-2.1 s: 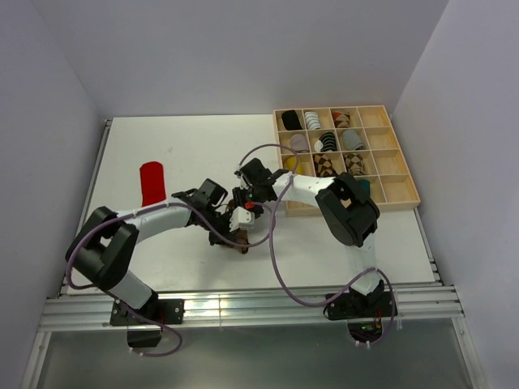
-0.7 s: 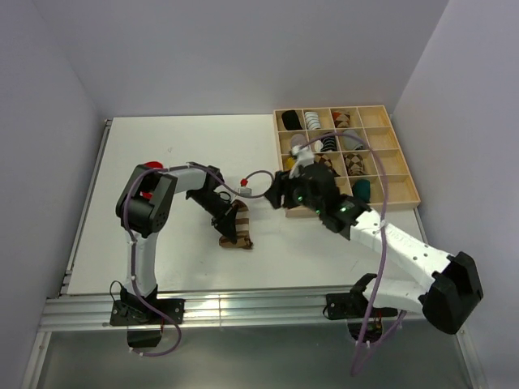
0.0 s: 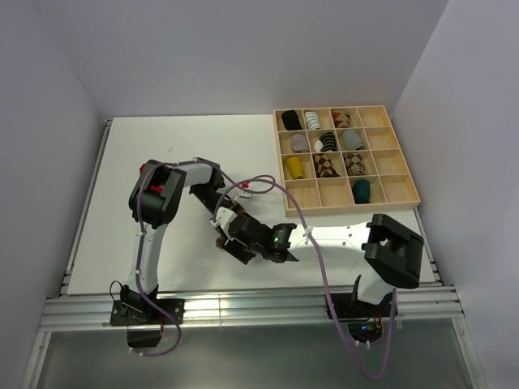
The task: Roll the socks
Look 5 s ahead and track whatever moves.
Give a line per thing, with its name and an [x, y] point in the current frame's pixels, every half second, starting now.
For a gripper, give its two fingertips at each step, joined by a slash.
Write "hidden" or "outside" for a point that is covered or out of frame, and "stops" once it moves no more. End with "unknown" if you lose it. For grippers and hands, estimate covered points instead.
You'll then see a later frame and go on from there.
robot's left gripper: [234, 243]/[234, 243] [230, 245]/[231, 245] [228, 245]/[229, 245] [225, 231]/[226, 232] [216, 204]/[218, 205] [174, 153]/[182, 157] [197, 202]/[202, 215] [215, 234]/[215, 251] [217, 225]/[220, 242] [221, 228]/[222, 245] [226, 231]/[226, 237]
robot's right gripper: [236, 251]/[245, 236] [231, 255]/[238, 240] [233, 247]/[233, 246] [230, 243]/[232, 240] [230, 242]/[231, 239] [229, 239]/[230, 237] [226, 242]/[227, 241] [225, 242]/[227, 242] [226, 241]/[228, 241] [226, 241]/[228, 240] [229, 237]/[231, 237]

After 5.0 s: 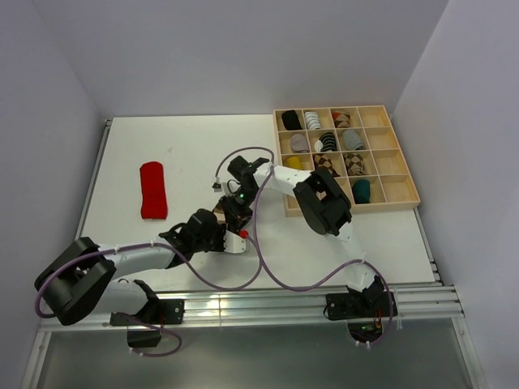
brown striped sock: [226, 227] [230, 234] [228, 239] [224, 242] [221, 245] [220, 246] [220, 246] hidden hidden hidden [221, 250]
robot's left gripper: [225, 231]/[226, 236] [228, 235]/[228, 241] [230, 230]/[230, 234] [226, 238]/[226, 241] [225, 244]/[225, 246] [224, 246]/[224, 248] [224, 247]/[224, 248] stops
robot's right gripper: [229, 237]/[231, 237] [249, 219]/[257, 217] [268, 207]/[278, 205] [240, 230]/[249, 221] [224, 245]/[232, 231] [223, 249]/[231, 234] [222, 248]/[231, 233] [221, 252]/[230, 235] [218, 254]/[227, 238] [219, 257]/[228, 241] [224, 257]/[234, 240]

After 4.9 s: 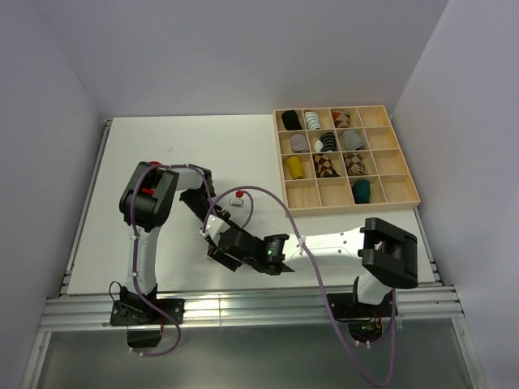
brown striped sock: [221, 250] [221, 251] [221, 247] [220, 247] hidden hidden hidden hidden [217, 233] [215, 227] [211, 227]
robot's left gripper: [224, 251]/[224, 252] [225, 252]/[224, 254] [222, 248]/[222, 249] [222, 248]/[222, 249] [222, 248]/[222, 248] [222, 248]/[222, 248] [222, 247]/[222, 248] [221, 246]/[221, 247] [220, 245]/[221, 246] [218, 230]/[219, 231] [211, 221]/[212, 222]
robot's right gripper: [223, 257]/[233, 241] [233, 252]/[244, 236] [247, 246]/[259, 232] [230, 267]/[238, 250] [224, 266]/[231, 250] [222, 262]/[230, 245] [221, 258]/[229, 241] [220, 256]/[228, 240] [222, 251]/[226, 241] [226, 243]/[229, 237] [235, 246]/[237, 243]

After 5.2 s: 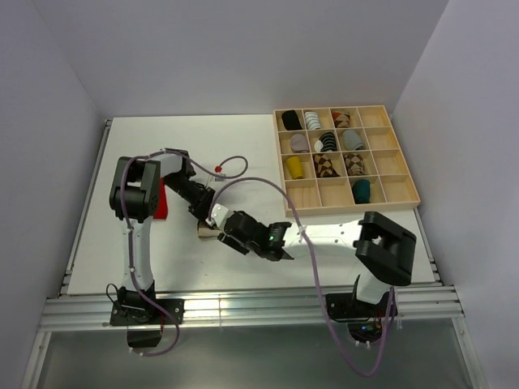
brown striped sock: [210, 229] [221, 241] hidden hidden hidden hidden hidden hidden hidden [222, 245] [222, 241]
robot's left gripper: [214, 227]/[215, 227] [226, 241]/[226, 242] [227, 243]/[227, 244] [227, 246]/[227, 247] [225, 251]/[225, 252] [224, 252]/[224, 253] [223, 252]/[223, 253] [223, 236]/[224, 238] [211, 210]/[213, 212] [183, 177]/[187, 180] [179, 195]/[185, 205]
robot's right gripper: [236, 241]/[242, 230] [226, 254]/[233, 239] [227, 254]/[233, 240] [227, 252]/[233, 237] [225, 258]/[231, 240] [223, 263]/[229, 245] [224, 256]/[226, 250] [226, 248]/[229, 241] [225, 251]/[228, 244] [226, 248]/[229, 243] [225, 244]/[228, 241]

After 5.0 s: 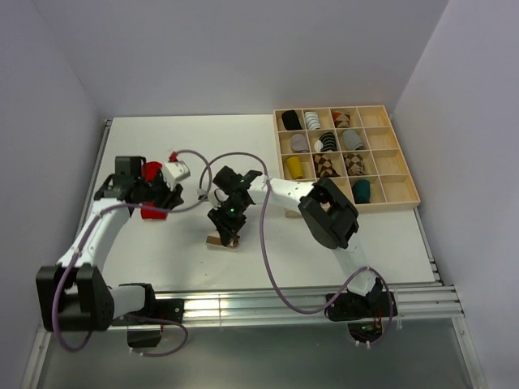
brown striped sock: [222, 241] [224, 241] hidden hidden hidden hidden hidden [237, 234] [237, 232] hidden hidden
robot's left gripper: [177, 192]/[183, 201] [206, 220]/[208, 238] [218, 227]/[218, 247] [221, 224]/[222, 247] [224, 231]/[224, 238] [228, 231]/[227, 237] stops
robot's right gripper: [225, 244]/[228, 241] [225, 244]/[228, 241] [225, 243]/[229, 240] [228, 242]/[231, 240] [229, 240]/[232, 239] [234, 236]/[241, 232] [251, 212]/[261, 208] [283, 213]/[295, 210] [249, 250]/[261, 239] [230, 248]/[241, 232] [227, 243]/[237, 225]

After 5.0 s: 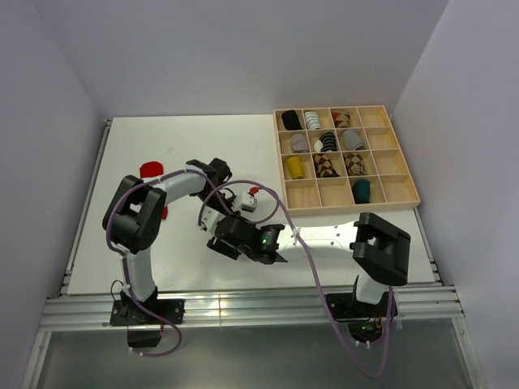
robot's left gripper: [230, 233]/[229, 237] [230, 234]/[229, 238] [230, 234]/[229, 238] [230, 234]/[229, 238] [229, 234]/[228, 238] [229, 234]/[228, 238] [227, 234]/[226, 238] [226, 234]/[225, 238] [222, 230]/[220, 237] [216, 226]/[216, 233] [205, 208]/[206, 213]
robot's right gripper: [227, 243]/[237, 225] [231, 246]/[239, 228] [234, 245]/[241, 226] [236, 243]/[242, 224] [236, 243]/[241, 225] [235, 240]/[240, 225] [234, 235]/[237, 225] [234, 233]/[236, 227] [230, 231]/[233, 225] [229, 229]/[232, 224] [233, 225]/[236, 220]

